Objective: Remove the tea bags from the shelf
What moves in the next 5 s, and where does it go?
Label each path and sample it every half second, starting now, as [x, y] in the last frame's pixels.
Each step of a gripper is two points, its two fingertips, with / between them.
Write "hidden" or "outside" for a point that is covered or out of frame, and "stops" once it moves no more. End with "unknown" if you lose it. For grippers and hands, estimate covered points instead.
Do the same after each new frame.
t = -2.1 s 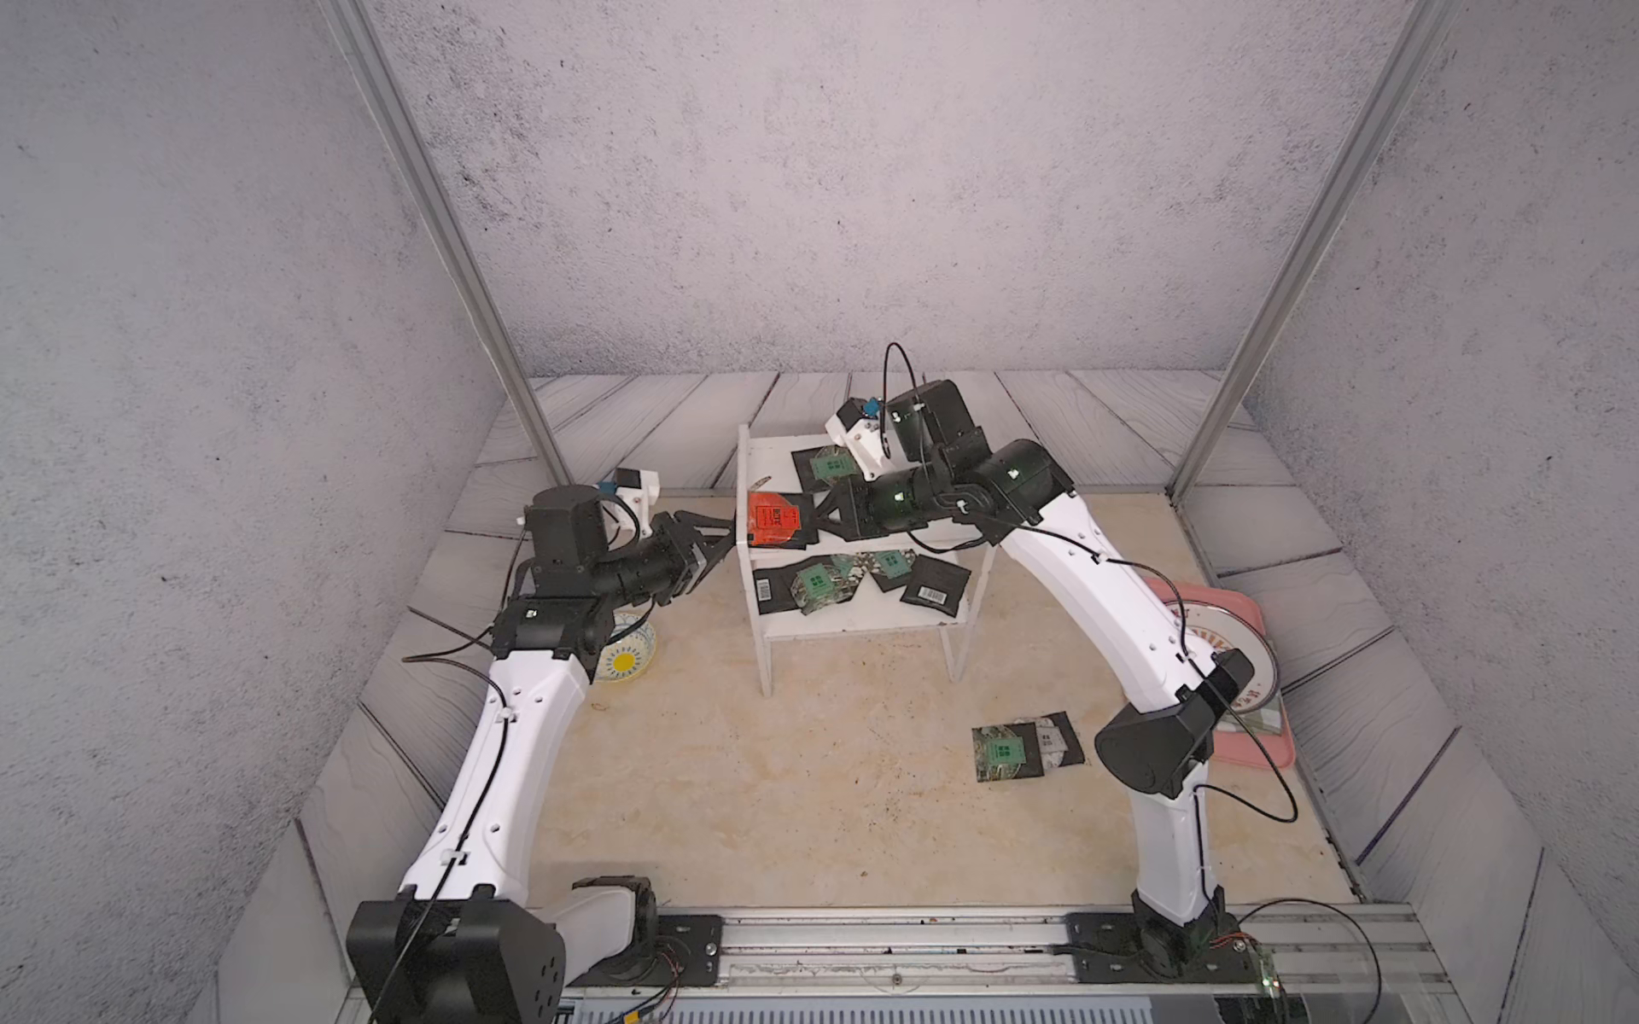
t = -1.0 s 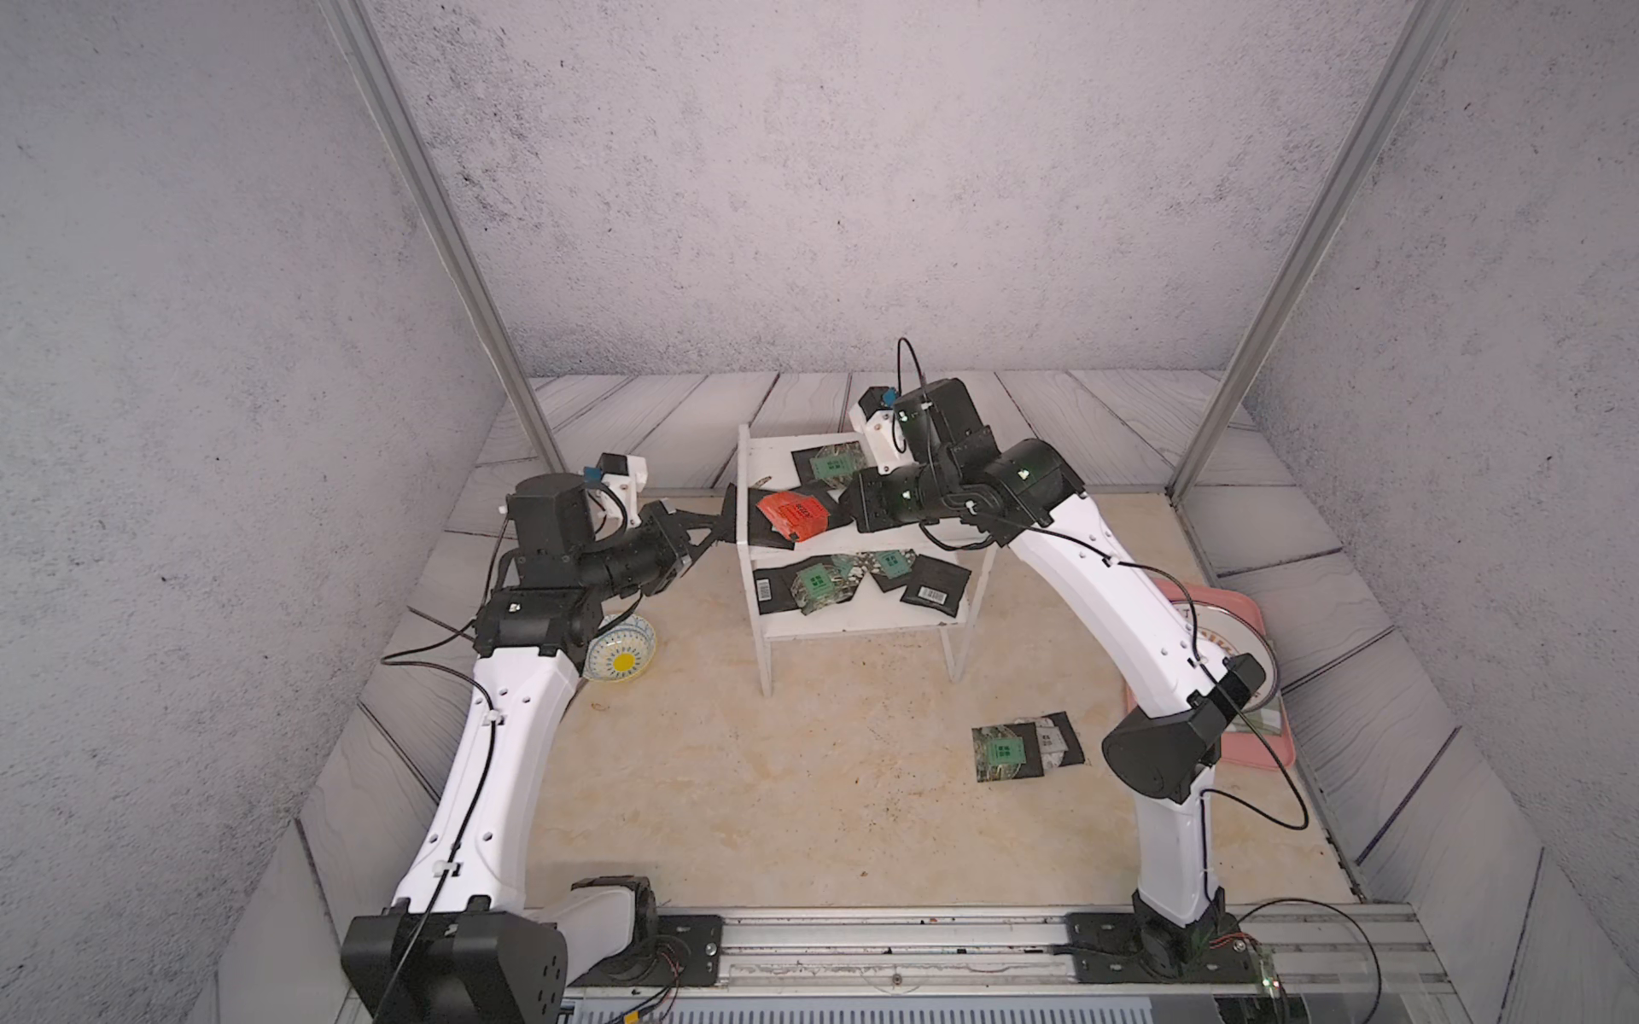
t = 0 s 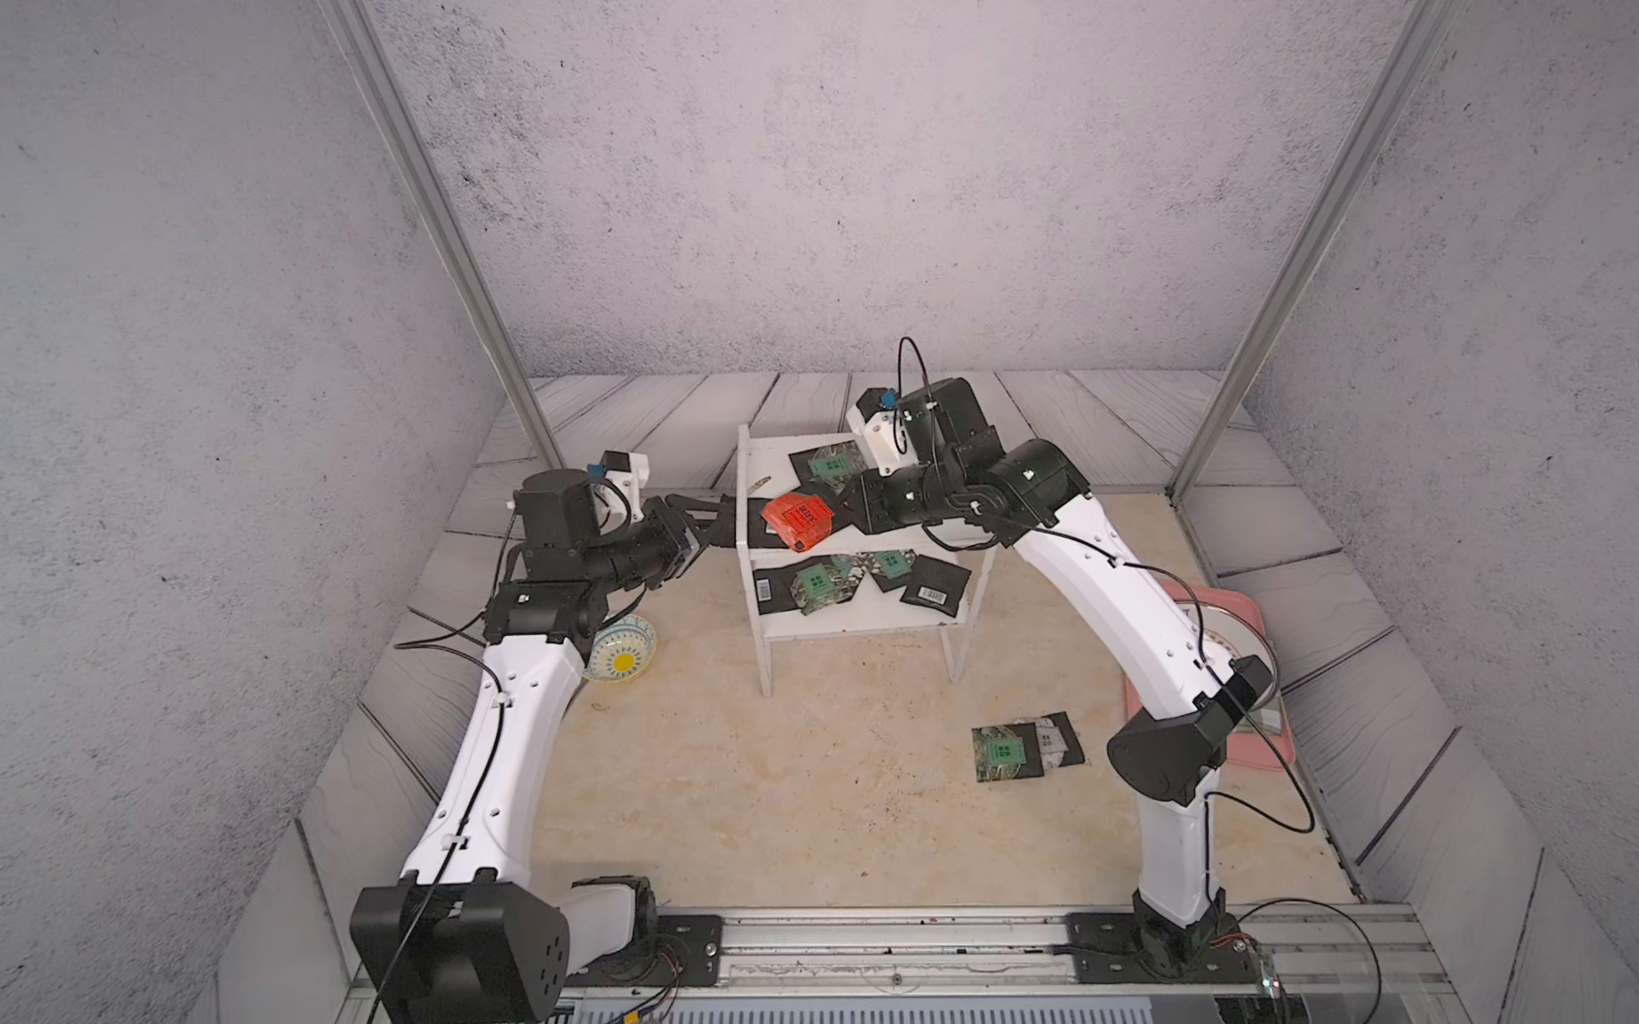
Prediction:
black tea bag with barcode: [753, 522] [735, 525] [717, 527] [699, 530] [694, 588] [716, 654] [776, 713] [837, 723] [889, 717] [910, 723] [927, 724]
robot's left gripper: [720, 524]/[730, 509] [729, 528]/[731, 525] [705, 523]/[706, 523] [671, 532]/[672, 531] [657, 567]/[658, 566] [693, 648]/[695, 647] [758, 706]/[760, 705] [820, 702]/[821, 702] [885, 696]/[886, 697] [892, 694]/[893, 694] [808, 676]/[831, 677]
robot's right gripper: [833, 507]/[846, 505] [827, 505]/[840, 501] [835, 512]/[848, 508] [846, 512]/[860, 508] [846, 485]/[862, 481] [861, 499]/[876, 494] [976, 528]/[994, 525] [983, 655]/[1013, 652] [922, 691]/[937, 688] [915, 694]/[916, 693] [934, 699]/[935, 699]

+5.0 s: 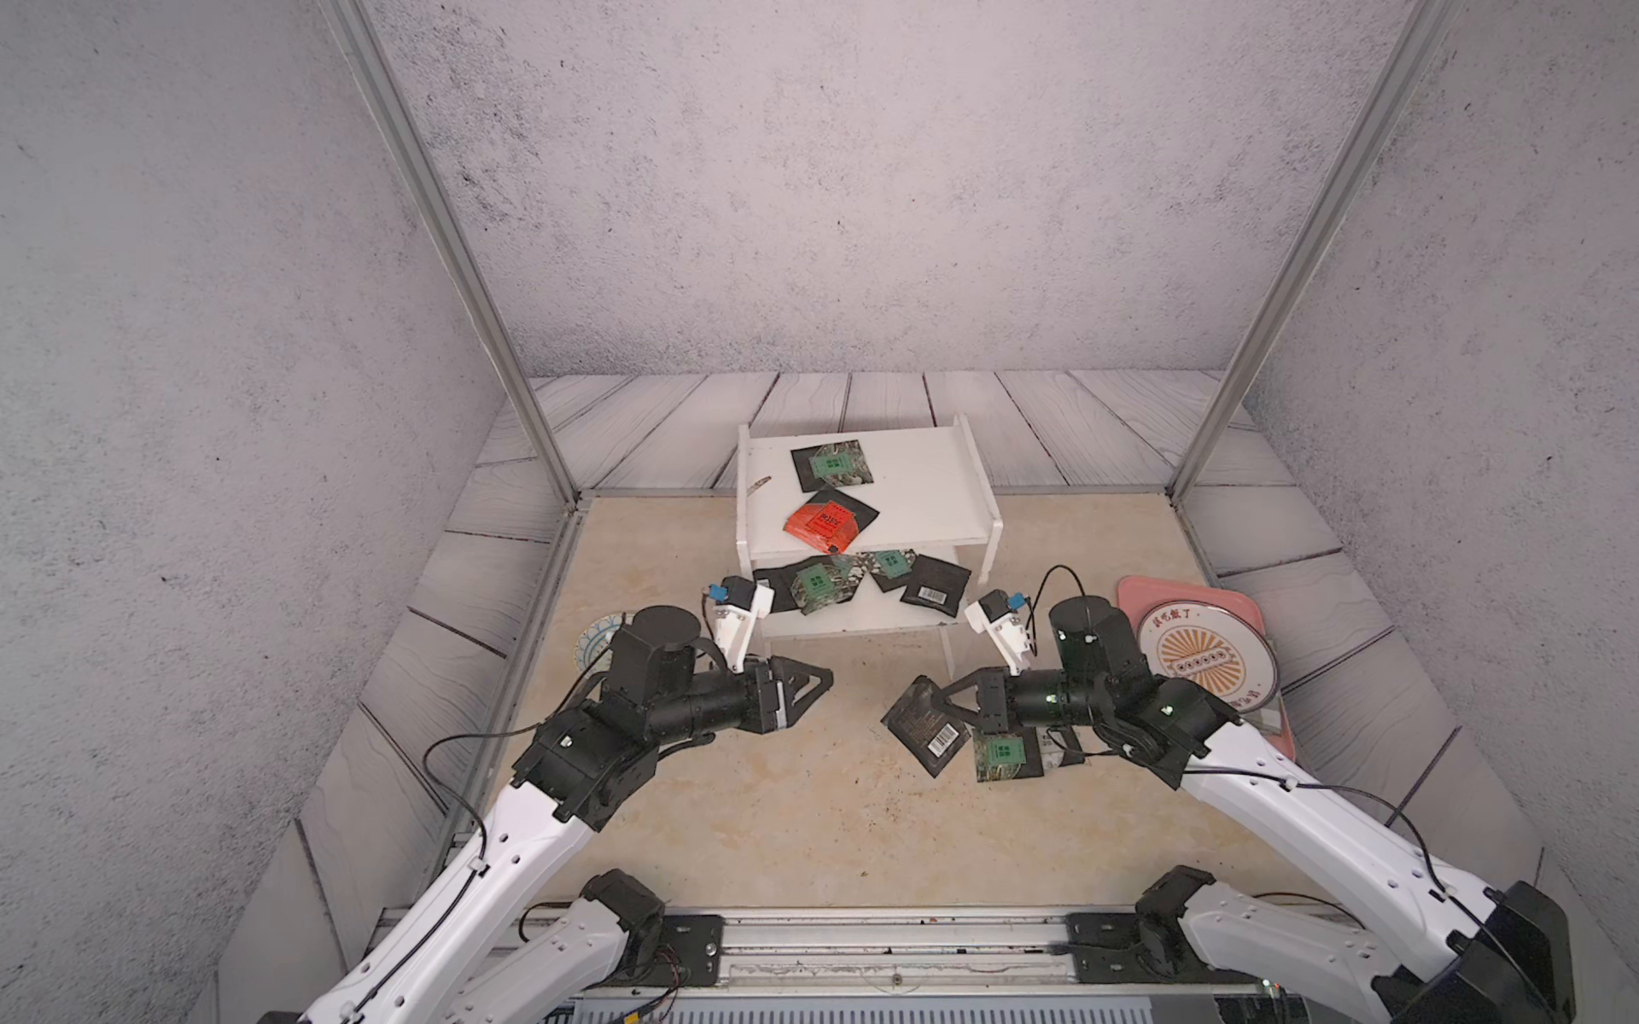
black tea bag with barcode: [927, 724] [978, 750] [971, 753] stops
robot's left gripper: [808, 676]/[831, 677] [789, 688]/[815, 685] [789, 690]/[815, 687] [784, 687]/[810, 684] [743, 622]/[777, 616] [691, 574]/[735, 556] [693, 561]/[733, 540] [705, 563]/[742, 542] stops
robot's right gripper: [934, 699]/[935, 699] [984, 731]/[985, 732] [986, 739]/[999, 743] [1004, 723]/[1025, 728] [987, 628]/[1020, 618] [892, 589]/[940, 530] [843, 593]/[868, 513] [815, 584]/[833, 511] [816, 568]/[828, 525] [818, 553]/[824, 532] [830, 549]/[831, 546]

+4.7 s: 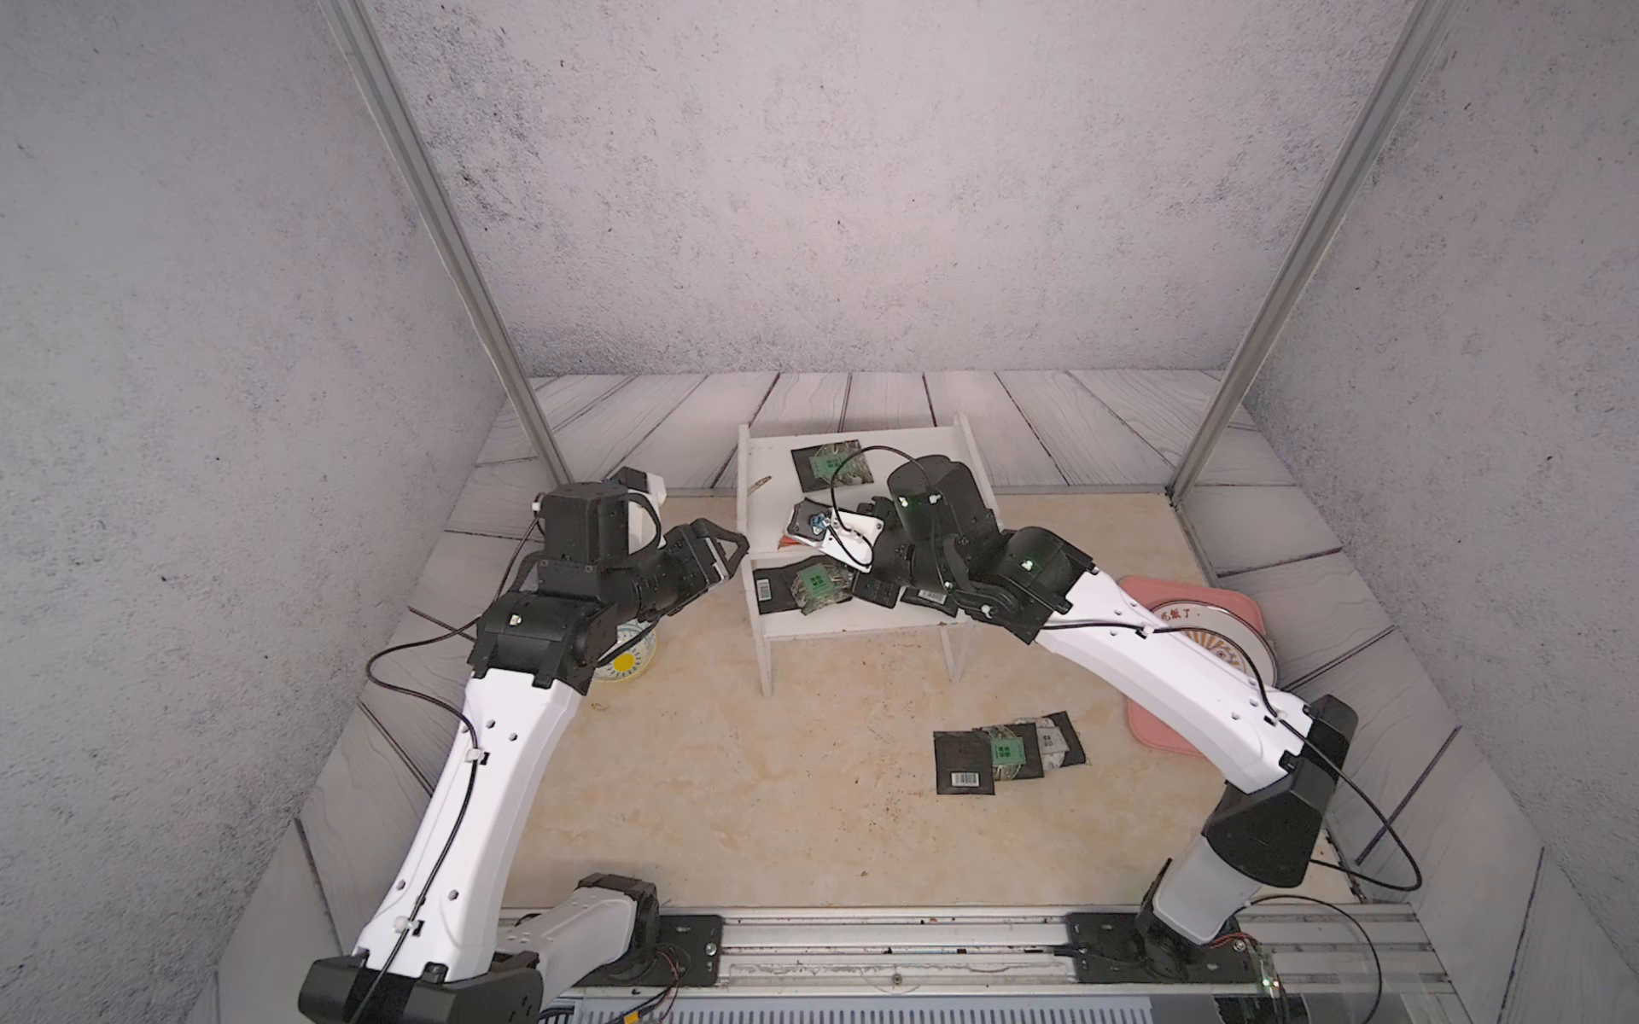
red and black tea bag: [825, 527] [841, 533] [894, 555] [928, 687] [935, 735] [931, 744] [926, 753] [918, 757] stops
robot's left gripper: [712, 564]/[745, 543] [713, 565]/[745, 543] [709, 575]/[741, 554] [706, 618]/[739, 597] [706, 634]/[738, 613] [707, 638]/[739, 616] [708, 641]/[740, 620] [708, 643]/[740, 622] [707, 637]/[739, 616] [694, 581]/[729, 562] [703, 549]/[739, 528]
robot's right gripper: [821, 550]/[825, 538] [840, 550]/[841, 547] [902, 566]/[903, 564] [927, 699]/[929, 697] [936, 737]/[937, 735] [925, 741]/[929, 737] [917, 767]/[926, 755] [908, 783]/[930, 755] [891, 752]/[918, 717] [884, 594]/[930, 561] [876, 499]/[932, 485]

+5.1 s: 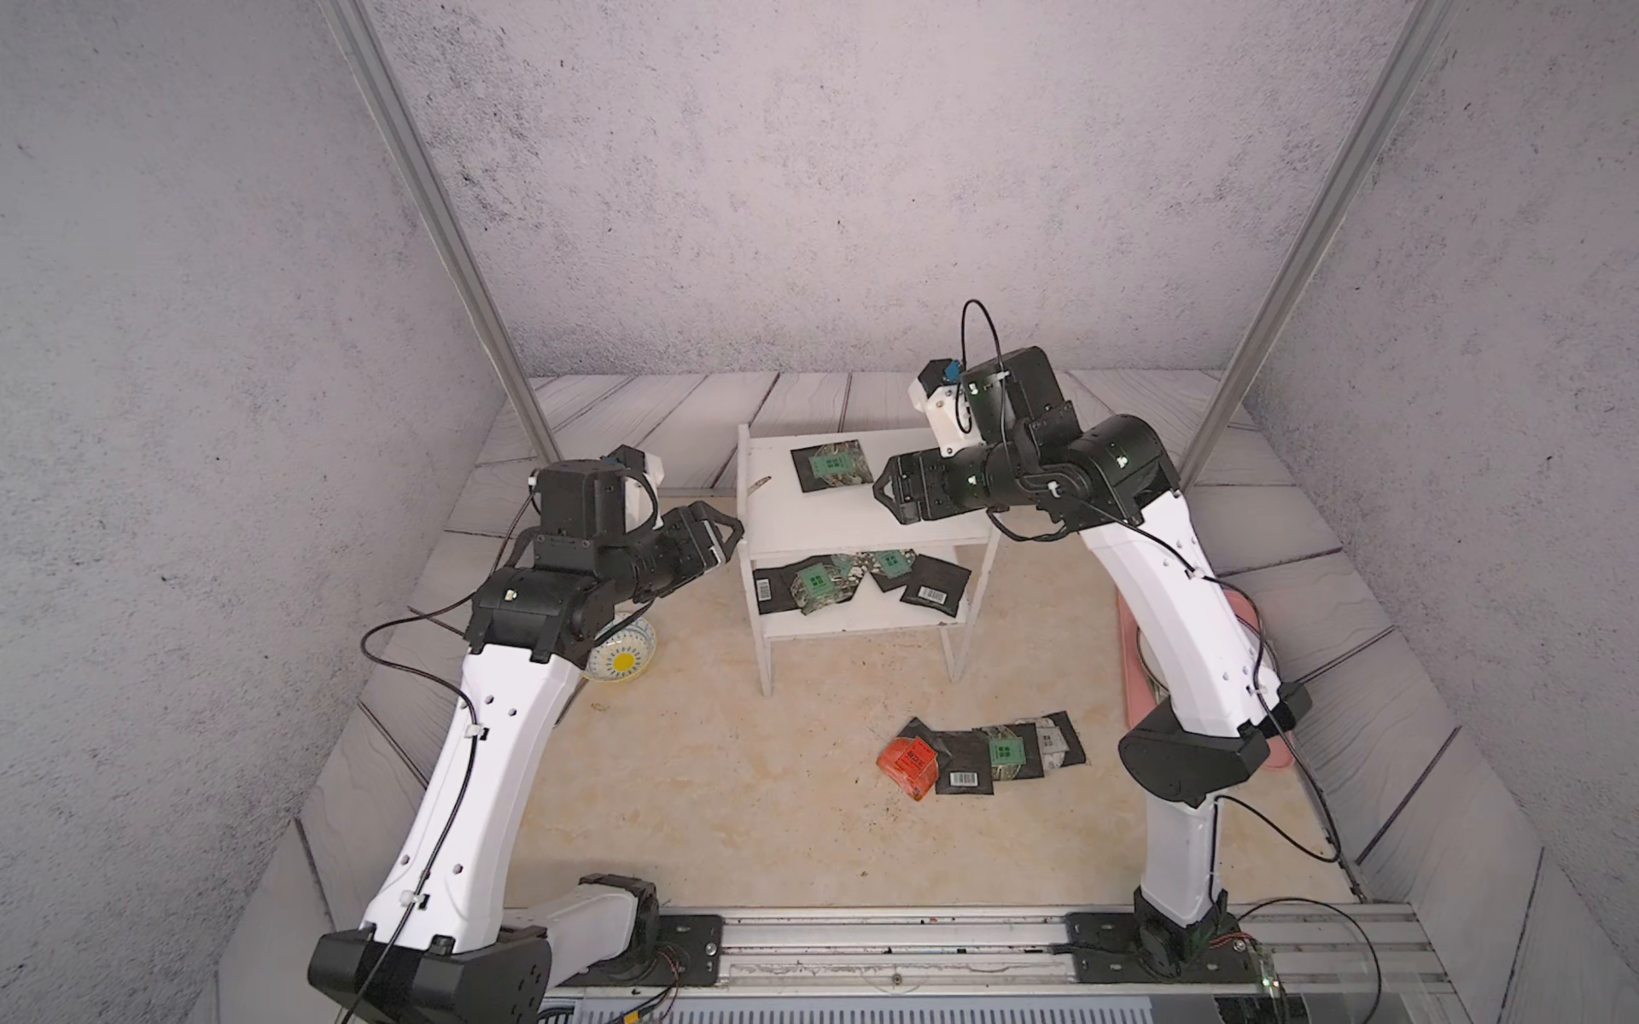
green and black tea bag: [830, 466] [830, 466] [830, 466] [839, 472] [859, 486] [862, 490] [863, 493] [868, 498] [880, 506] [896, 570] [896, 657]
robot's left gripper: [705, 547]/[740, 527] [717, 540]/[748, 523] [721, 545]/[751, 528] [724, 546]/[753, 529] [726, 547]/[754, 529] [728, 546]/[755, 529] [728, 545]/[755, 529] [729, 546]/[756, 529] [726, 547]/[753, 530] [709, 571]/[739, 555] [700, 639]/[731, 623]
robot's right gripper: [873, 493]/[929, 481] [824, 456]/[863, 448] [804, 445]/[843, 442] [811, 464]/[854, 455] [825, 500]/[878, 474] [827, 507]/[881, 479] [837, 505]/[868, 488] [856, 503]/[868, 495] [872, 514]/[882, 507] [891, 570]/[900, 560] [905, 699]/[914, 686]

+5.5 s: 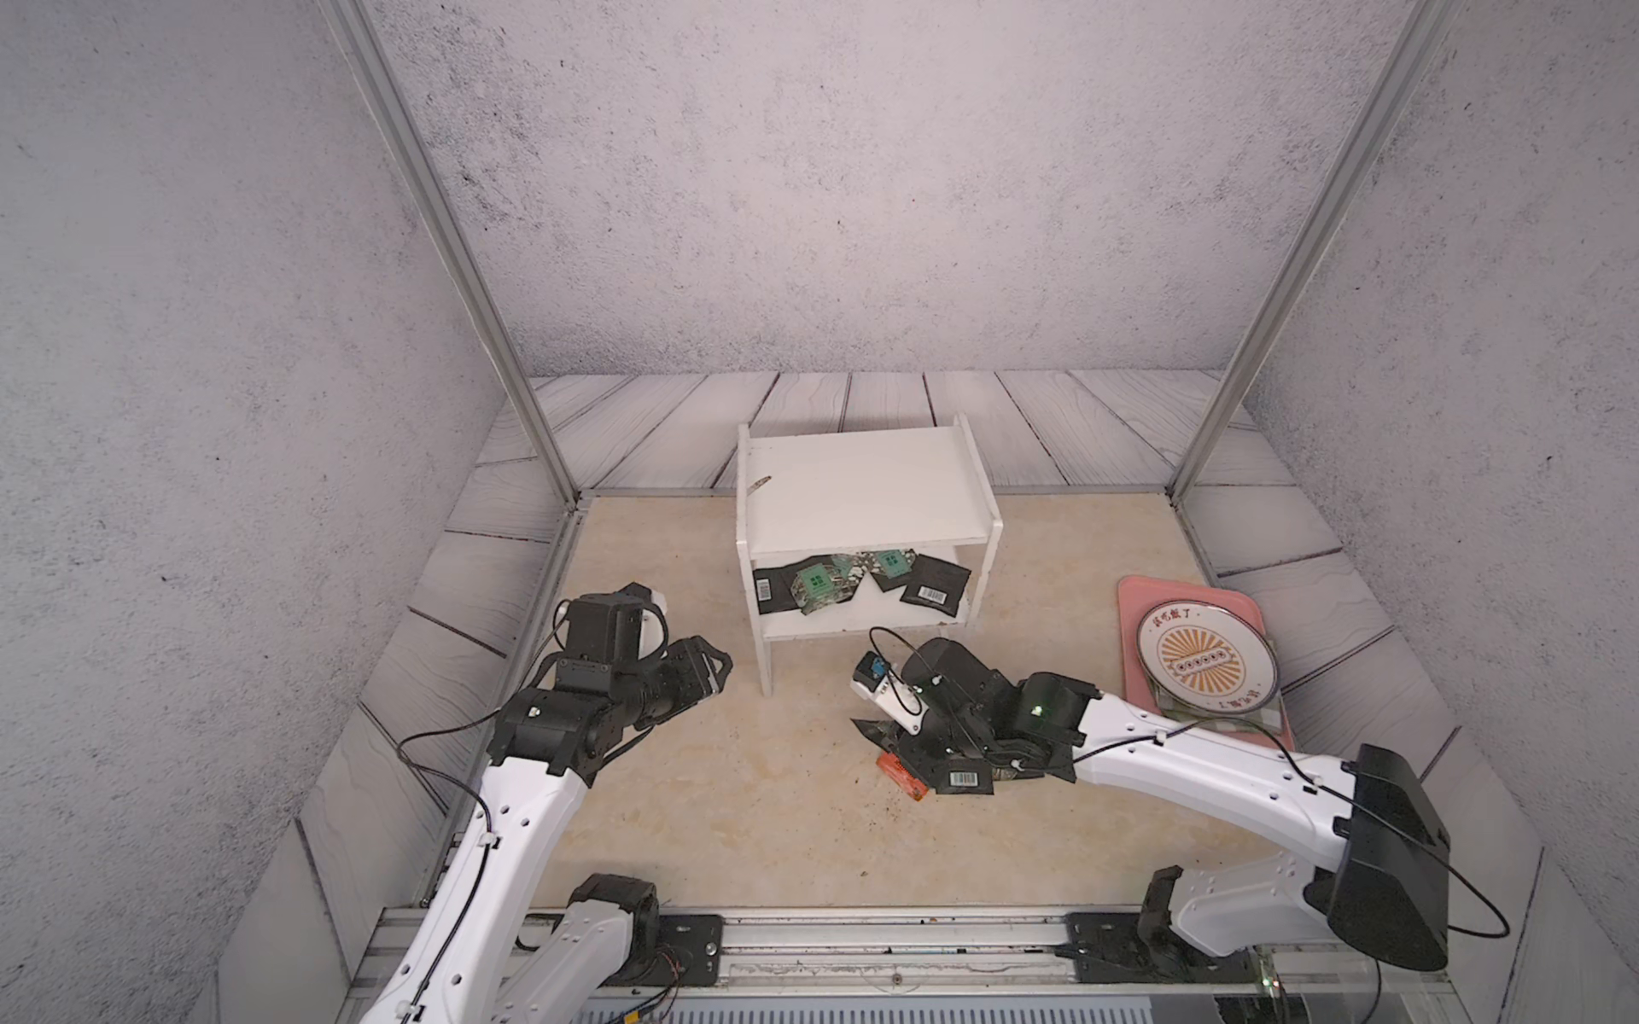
robot's left gripper: [699, 678]/[729, 662] [699, 678]/[729, 662] [700, 680]/[730, 664] [701, 679]/[730, 663] [703, 661]/[733, 644] [706, 628]/[736, 607] [718, 617]/[748, 590] [740, 607]/[766, 580] [754, 604]/[770, 587] [756, 593]/[761, 588] [745, 586]/[746, 585]
robot's right gripper: [885, 744]/[894, 730] [863, 755]/[875, 740] [859, 764]/[878, 740] [861, 773]/[882, 745] [860, 720]/[886, 689] [888, 601]/[923, 573] [911, 551]/[949, 533] stops

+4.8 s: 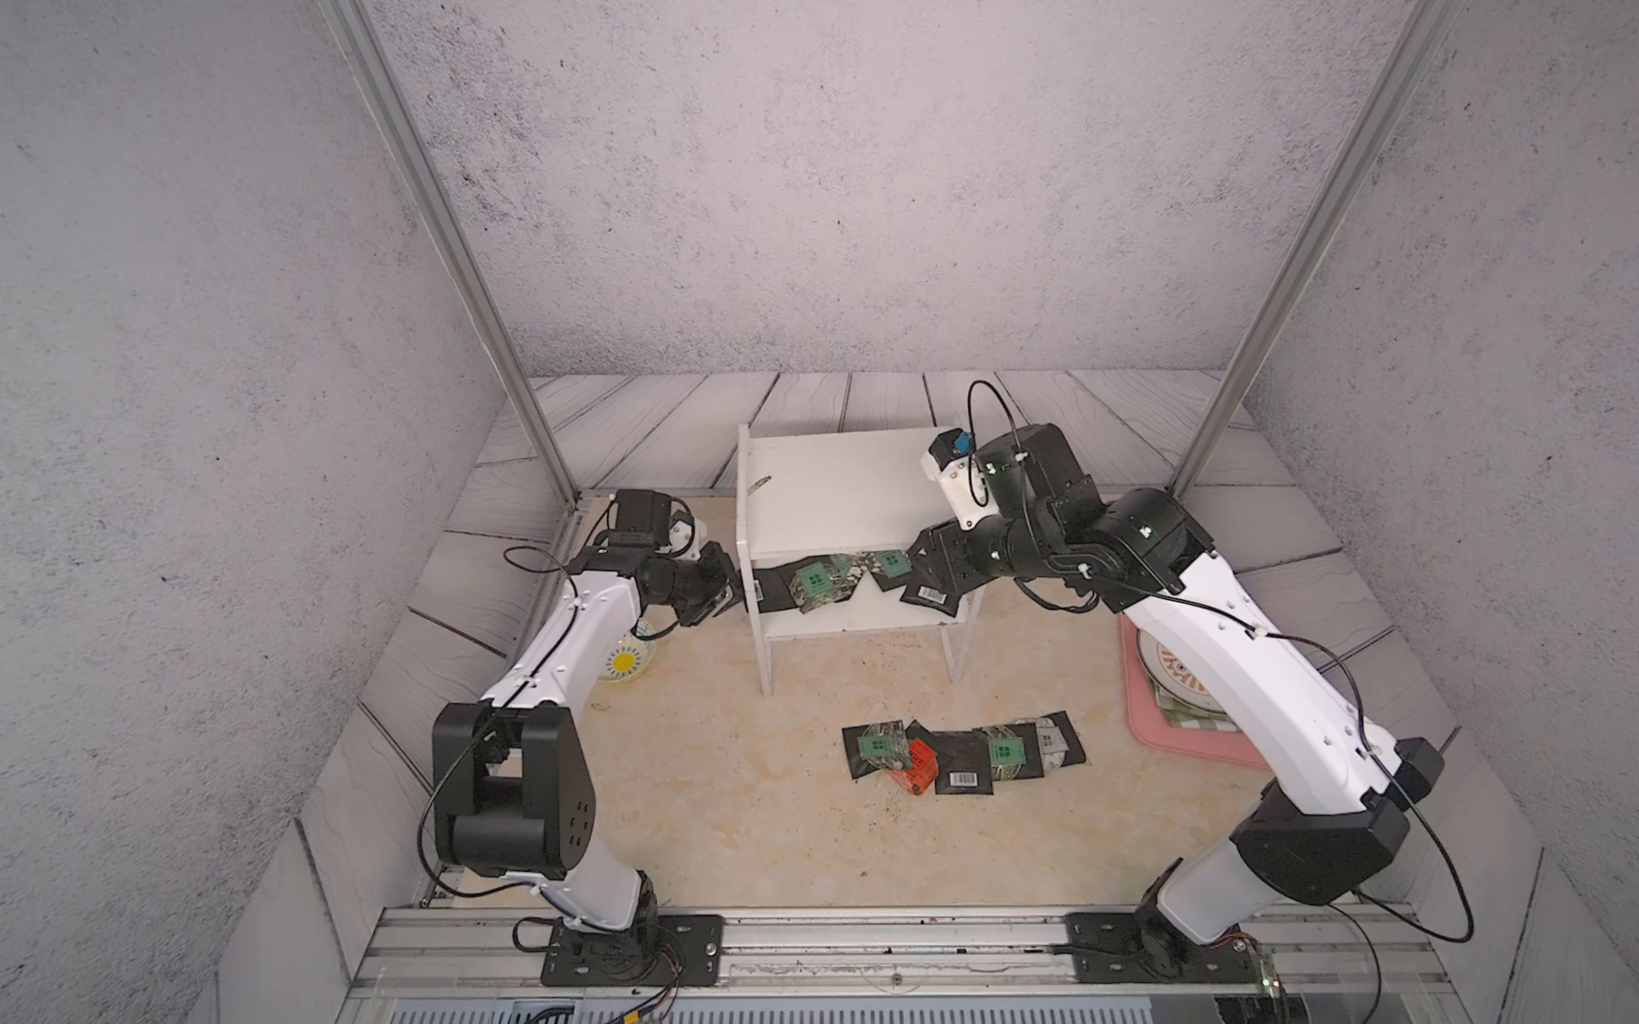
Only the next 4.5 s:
black tea bag with barcode: [779, 586] [736, 586] [717, 619] [721, 682] [753, 729] [788, 744] [800, 749] [812, 754] stops
robot's left gripper: [752, 590]/[754, 588] [720, 582]/[721, 581] [696, 615]/[697, 614] [700, 681]/[701, 680] [756, 729]/[757, 728] [793, 729]/[794, 728] [801, 737]/[802, 736] [786, 764]/[808, 747] [768, 760]/[800, 742] [739, 722]/[774, 709]

